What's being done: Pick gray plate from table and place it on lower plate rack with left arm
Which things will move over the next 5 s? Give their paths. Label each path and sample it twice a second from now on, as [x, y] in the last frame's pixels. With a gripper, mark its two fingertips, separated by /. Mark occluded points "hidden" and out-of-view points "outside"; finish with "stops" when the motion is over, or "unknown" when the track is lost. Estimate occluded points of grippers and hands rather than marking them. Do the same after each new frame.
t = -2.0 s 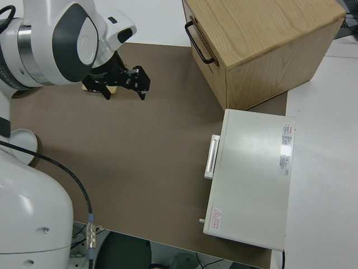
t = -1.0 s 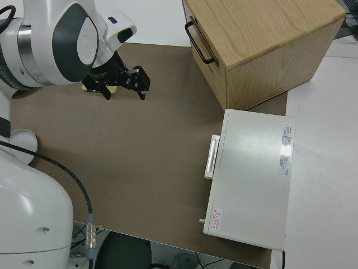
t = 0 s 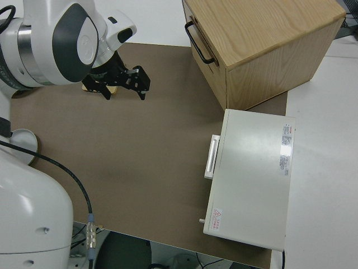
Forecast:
gray plate: [22, 147] [24, 145] [27, 143] [29, 142] [26, 141] [24, 141] [22, 141] hidden hidden hidden hidden
left gripper: [12, 135]/[7, 143] [15, 135]/[10, 142] [17, 136]/[14, 141] [18, 136]/[16, 139] [14, 135]/[12, 138] [9, 134]/[8, 137] [7, 133]/[5, 137] outside outside outside outside

